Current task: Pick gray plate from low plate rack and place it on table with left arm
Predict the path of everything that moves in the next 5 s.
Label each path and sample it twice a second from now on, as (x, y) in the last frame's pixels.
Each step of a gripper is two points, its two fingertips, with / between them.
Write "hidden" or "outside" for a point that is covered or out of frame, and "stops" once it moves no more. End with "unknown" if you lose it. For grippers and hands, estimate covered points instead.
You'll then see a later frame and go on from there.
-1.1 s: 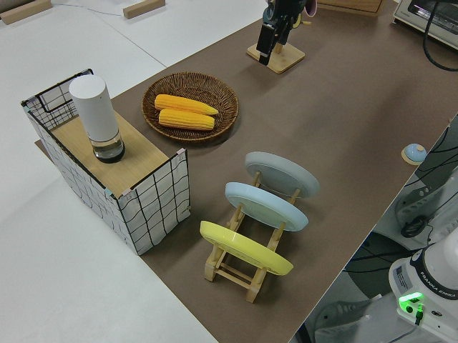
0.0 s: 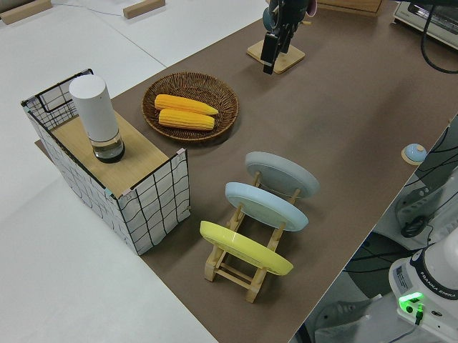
gray plate: (282, 175) (282, 175) (282, 175) (282, 175) (282, 175) (283, 171) (287, 159) (291, 146) (299, 132) (314, 115) (322, 113)
black robot gripper: (268, 72)/(283, 52) (261, 88)/(278, 73) (256, 105)/(274, 94) (262, 130)/(276, 120) (269, 154)/(278, 146) (275, 166)/(281, 159) (279, 152)/(285, 145) (284, 138)/(289, 132) (292, 125)/(296, 119) (305, 114)/(308, 109) (312, 116)/(314, 111)

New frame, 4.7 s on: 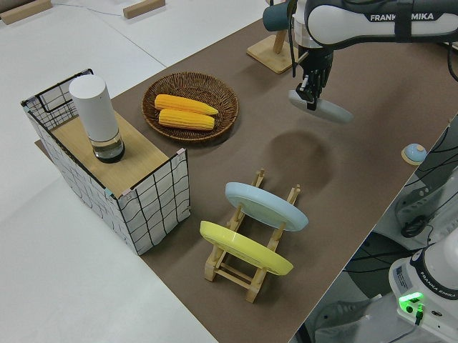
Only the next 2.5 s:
gray plate: (321, 107) (323, 119) (320, 125) (315, 127) stops
black robot gripper: (311, 109)/(313, 104) (312, 123)/(314, 117) (304, 123)/(311, 112) (290, 118)/(305, 100) (278, 93)/(297, 75) (267, 63)/(288, 48)

